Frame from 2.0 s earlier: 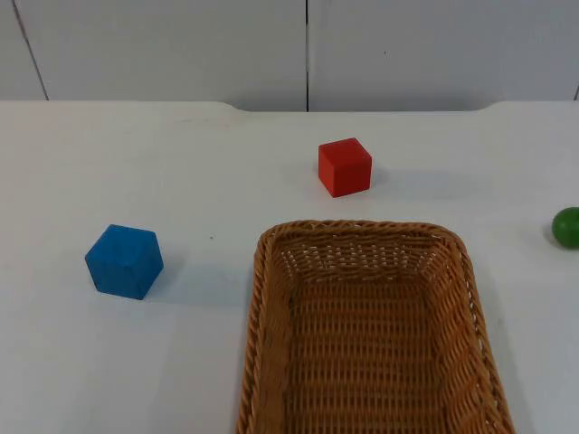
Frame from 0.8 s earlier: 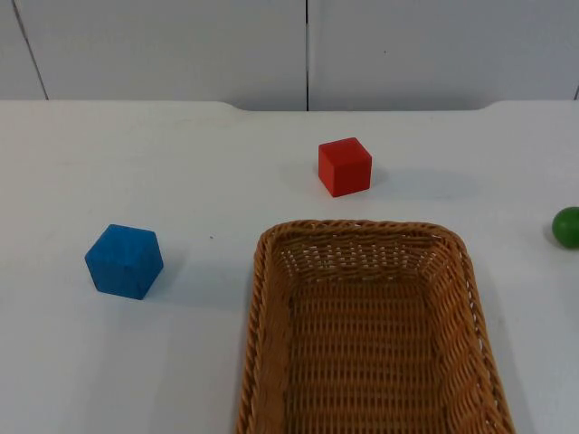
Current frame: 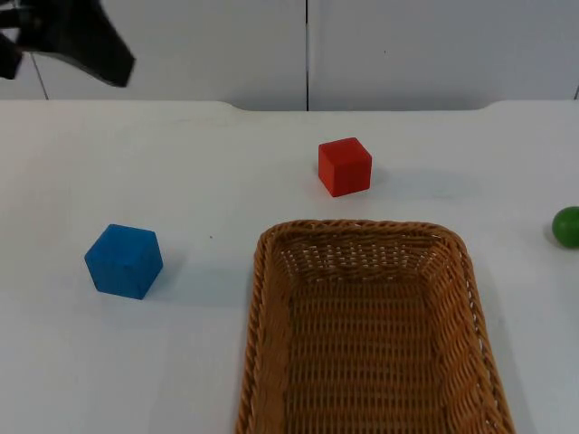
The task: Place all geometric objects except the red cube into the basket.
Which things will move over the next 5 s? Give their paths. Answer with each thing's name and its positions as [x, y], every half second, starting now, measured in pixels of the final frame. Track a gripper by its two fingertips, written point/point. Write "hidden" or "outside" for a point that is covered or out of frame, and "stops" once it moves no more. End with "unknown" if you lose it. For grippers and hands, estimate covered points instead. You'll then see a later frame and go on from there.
blue cube: [124, 261] [124, 261] [124, 261] [126, 239] [132, 185] [137, 130] [202, 210] [282, 323] [332, 392] stops
robot's left gripper: [41, 73]/[125, 81] [82, 186]/[158, 196] [90, 255]/[163, 265] [106, 248]/[158, 253] [107, 245]/[148, 249] [100, 99]/[147, 110] [281, 173]/[327, 205] [322, 314]/[361, 358] [323, 371]/[362, 414] [312, 330]/[391, 408] [250, 257]/[327, 326]

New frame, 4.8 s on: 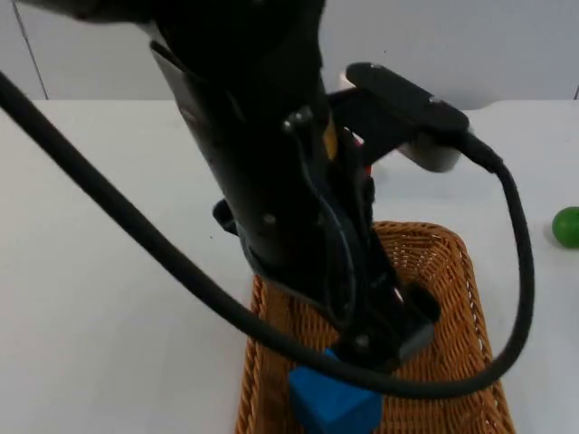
robot's left gripper: [297, 279]/[375, 362] [123, 228]/[203, 271] outside/[23, 219] outside outside outside outside outside stops
robot's right gripper: outside outside outside outside outside outside outside [546, 219]/outside [558, 239]/outside outside outside

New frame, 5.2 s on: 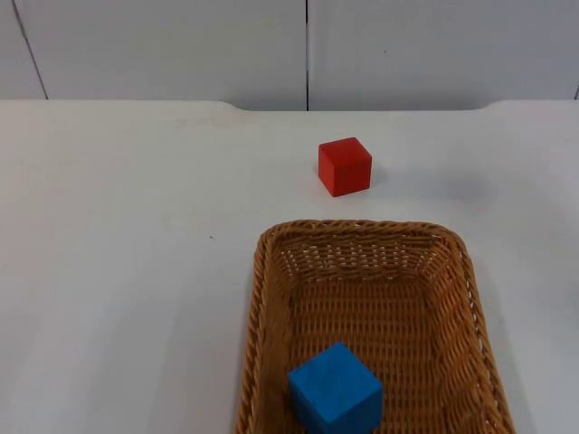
green ball: hidden [431, 158] [369, 259] [366, 302] [364, 316] stops
robot's right gripper: outside [402, 174]/[436, 154] [346, 282]/[376, 259] [342, 320]/[379, 289] [333, 203]/[377, 175] [368, 54]/[422, 31] [426, 56]/[481, 36] outside outside outside outside

